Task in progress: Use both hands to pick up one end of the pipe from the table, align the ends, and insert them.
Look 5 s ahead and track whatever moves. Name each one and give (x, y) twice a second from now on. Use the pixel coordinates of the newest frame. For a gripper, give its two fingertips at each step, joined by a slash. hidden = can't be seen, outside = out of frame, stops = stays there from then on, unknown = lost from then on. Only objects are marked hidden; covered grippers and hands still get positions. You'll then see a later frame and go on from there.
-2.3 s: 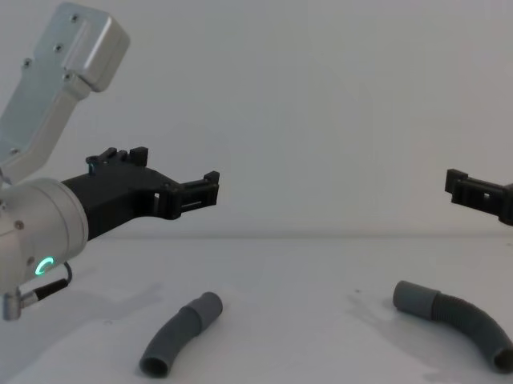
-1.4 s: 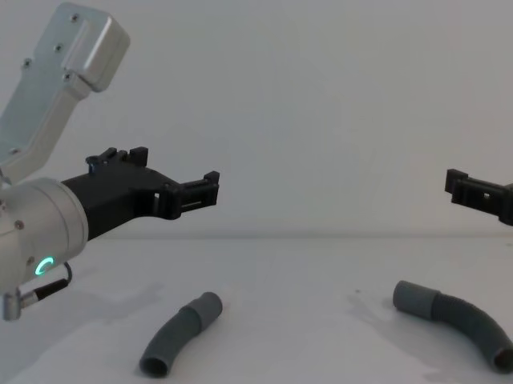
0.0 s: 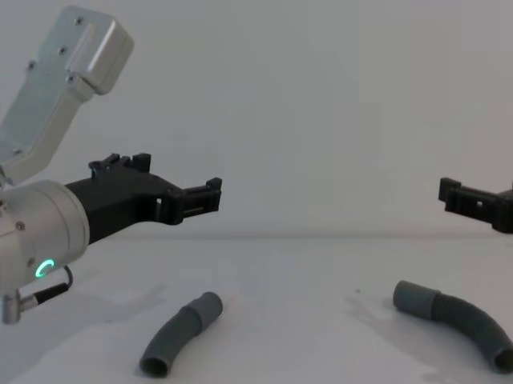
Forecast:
robot's left gripper: (164, 157)/(231, 184) (167, 188)/(233, 215) (160, 208)/(224, 236) (167, 234)/(230, 261) (173, 255)/(238, 278) (175, 274)/(242, 294) (176, 288)/(244, 306) (179, 297)/(246, 316) (185, 301)/(251, 320) (189, 302)/(255, 321) (193, 303)/(259, 321)
robot's right gripper: (464, 175)/outside (451, 224)/outside (443, 247)/(511, 232) (442, 259)/(509, 244) (442, 270)/(508, 254) (444, 279)/(510, 265) (446, 285)/(511, 273) (446, 290)/(511, 279) (446, 292)/(511, 281) (446, 306)/(511, 293) (445, 312)/(509, 297)

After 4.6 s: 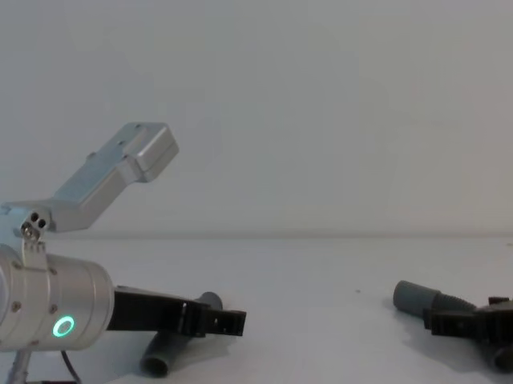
gray hose with white connector: (184, 328) (184, 329) (182, 330) (180, 331) (180, 332) (182, 333) (183, 335) (188, 319) (198, 279) (208, 239) (212, 233)
gray hose with socket end: (459, 315) (459, 316) (458, 317) (458, 318) (458, 318) (459, 318) (462, 318) (465, 302) (467, 259) (469, 217) (465, 221)
robot's left gripper: (190, 302)/(256, 321) (194, 303)/(260, 322) (193, 308)/(259, 328) (198, 317)/(251, 335) (203, 321)/(243, 335) (206, 324)/(240, 336) (209, 326)/(237, 336) (211, 324)/(236, 334) (225, 276)/(248, 288) (238, 222)/(259, 236) (243, 208)/(262, 222)
robot's right gripper: (446, 308)/(511, 294) (445, 313)/(509, 297) (445, 315)/(509, 298) (445, 316)/(509, 299) (445, 317)/(509, 300) (458, 313)/(495, 303) (473, 310)/(485, 307) (475, 305)/(485, 303) (481, 246)/(490, 244) (487, 197)/(495, 194) (489, 196)/(494, 191)

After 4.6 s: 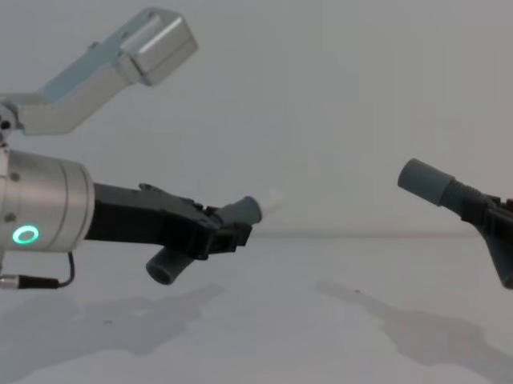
gray hose with white connector: (210, 231) (212, 234) (215, 237) (217, 243) (218, 255) (219, 262) (224, 263) (231, 265) (238, 267) (246, 269) (253, 271)
gray hose with socket end: (469, 209) (463, 224) (458, 240) (452, 250) (445, 248) (440, 250) (437, 259) (434, 267) stops
robot's left gripper: (240, 216)/(260, 231) (244, 207)/(262, 222) (249, 214)/(265, 228) (256, 234)/(269, 249) (258, 254)/(269, 270) (259, 259)/(269, 276) (266, 259)/(275, 276) (273, 262)/(282, 278) (282, 263)/(291, 280) (285, 266)/(295, 282) (292, 269)/(303, 285)
robot's right gripper: (488, 194)/(495, 192) (490, 199)/(494, 193) (492, 226)/(494, 217) (486, 251)/(487, 239) (470, 235)/(473, 223) (466, 248)/(469, 235) (464, 262)/(467, 248) (458, 269)/(461, 255) (456, 271)/(459, 257) (460, 270)/(463, 256) (463, 270)/(466, 256)

